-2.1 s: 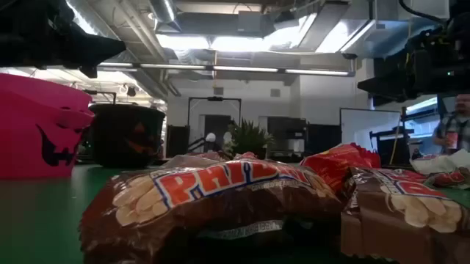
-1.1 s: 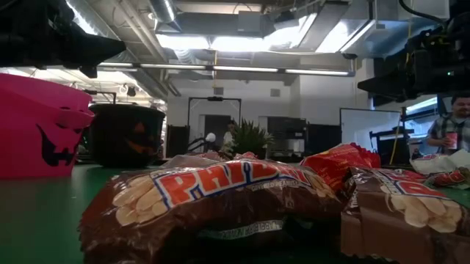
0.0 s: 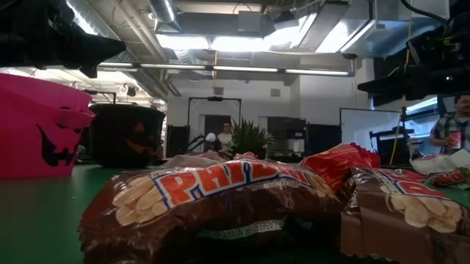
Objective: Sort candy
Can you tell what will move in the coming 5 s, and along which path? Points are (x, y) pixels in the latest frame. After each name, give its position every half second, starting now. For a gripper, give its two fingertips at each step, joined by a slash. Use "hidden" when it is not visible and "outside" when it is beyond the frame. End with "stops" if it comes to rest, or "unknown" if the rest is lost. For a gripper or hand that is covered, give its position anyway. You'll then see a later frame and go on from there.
robot's left gripper: (125, 46)/(125, 46) (125, 46)/(125, 46) (125, 46)/(125, 46) (125, 47)/(125, 47) (125, 47)/(125, 47) (124, 42)/(124, 42) (124, 42)/(124, 42) (127, 47)/(127, 47) (129, 46)/(127, 41) (135, 38)/(134, 33) (162, 37)/(162, 34)
robot's right gripper: (357, 89)/(357, 89) (358, 75)/(358, 75) (364, 35)/(364, 35) (340, 37)/(340, 37) (335, 31)/(335, 31) (335, 83)/(336, 83) (333, 123)/(341, 123) (339, 158)/(349, 157) (338, 169)/(346, 169) (339, 158)/(340, 158) (309, 102)/(309, 103)

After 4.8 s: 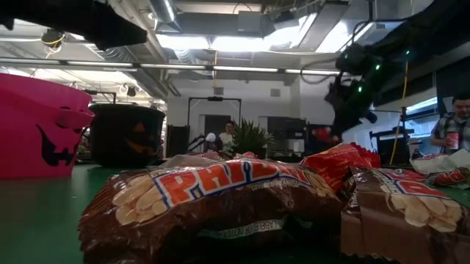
small red candy packet: (325, 135) (300, 101) (275, 67) (250, 34) (240, 40) (231, 38) (149, 6) hidden hidden hidden hidden
robot's left gripper: (148, 41)/(148, 37) (184, 31)/(185, 28) (226, 21)/(230, 13) (236, 29)/(243, 16) (237, 37)/(242, 31) (233, 36)/(233, 36) outside outside outside outside outside
robot's right gripper: (329, 133)/(329, 133) (286, 63)/(286, 63) (269, 44)/(270, 44) (252, 37)/(252, 37) (239, 42)/(239, 42) (239, 38)/(241, 41) (258, 16)/(261, 26) (260, 16)/(262, 27) (260, 17)/(263, 27) (269, 55)/(273, 59) (299, 102)/(305, 101)

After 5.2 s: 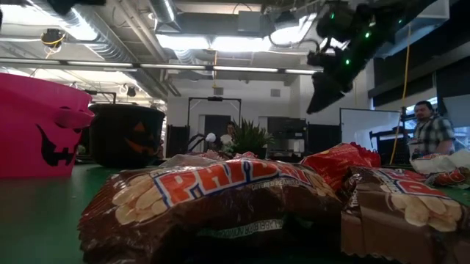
red and white candy packet: hidden hidden hidden (306, 141) (277, 79) (253, 27) (241, 19) (238, 18) (221, 21) (140, 34) hidden
robot's left gripper: (105, 3)/outside (130, 24)/(126, 14) (136, 32)/(134, 23) (144, 25)/(143, 17) (173, 27)/(175, 14) (213, 24)/(215, 8) (232, 28)/(236, 11) (239, 34)/(243, 21) (234, 35)/(234, 35) (128, 46)/(128, 46) (35, 74)/(34, 71)
robot's right gripper: (308, 114)/(315, 113) (317, 158)/(323, 155) (323, 170)/(326, 168) (313, 149)/(313, 149) (265, 70)/(265, 70) (248, 21)/(248, 22) (235, 17)/(235, 18) (233, 13)/(233, 14) (237, 3)/(236, 14) (253, 10)/(255, 26) (254, 17)/(256, 32)

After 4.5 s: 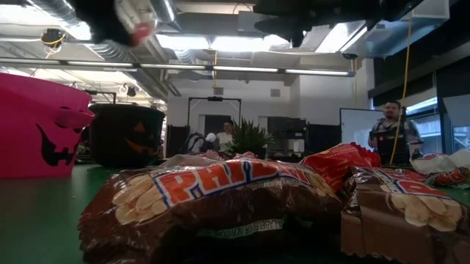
robot's left gripper: (128, 46)/(128, 46) (35, 74)/(34, 71) (44, 102)/(39, 98) (83, 116)/(80, 114) (89, 105)/(86, 101) (140, 25)/(134, 13) (153, 14)/(147, 1) (156, 13)/(149, 0) (156, 14)/(149, 1) (158, 21)/(155, 10) (183, 44)/(184, 34)
robot's right gripper: (253, 10)/(255, 26) (254, 17)/(256, 32) (254, 22)/(257, 36) (254, 22)/(257, 36) (258, 39)/(262, 50) (313, 84)/(317, 85) (358, 142)/(359, 138) (362, 175)/(363, 171) (363, 176)/(363, 174) (337, 152)/(337, 153) (258, 75)/(258, 78)

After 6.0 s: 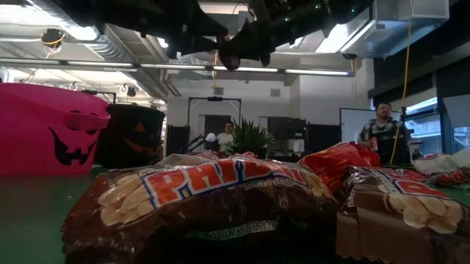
brown wrapped candy bar: (228, 53) (227, 55) (214, 52) (166, 59) hidden hidden hidden hidden hidden hidden hidden
robot's left gripper: (219, 44)/(226, 32) (219, 41)/(221, 39) (210, 36)/(210, 36) (150, 56)/(150, 56) (131, 81)/(135, 82) (153, 63)/(159, 58) (180, 34)/(181, 24) (189, 27)/(189, 16) (189, 28)/(189, 16) (187, 36)/(187, 26) (183, 33)/(186, 27)
robot's right gripper: (219, 52)/(221, 55) (219, 54)/(220, 57) (224, 45)/(227, 52) (242, 50)/(248, 56) (263, 54)/(267, 57) (314, 87)/(319, 86) (343, 149)/(350, 148) (349, 172)/(356, 171) (340, 158)/(347, 158) (333, 155)/(339, 154) (321, 112)/(327, 113)

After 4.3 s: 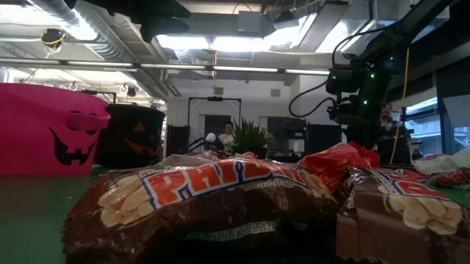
robot's left gripper: (189, 27)/(189, 15) (179, 41)/(182, 35) (186, 28)/(187, 18) (184, 16)/(183, 2) (184, 4)/outside (184, 1)/outside (184, 2)/outside (184, 5)/outside (184, 5)/outside (184, 5)/outside (187, 12)/outside
robot's right gripper: (348, 161)/(355, 161) (319, 126)/(324, 125) (320, 108)/(326, 112) (352, 133)/(360, 133) (365, 139)/(376, 138) (364, 138)/(374, 136) (367, 158)/(378, 156) (358, 159)/(372, 160) (359, 160)/(373, 164) (355, 172)/(365, 174) (352, 160)/(352, 160)

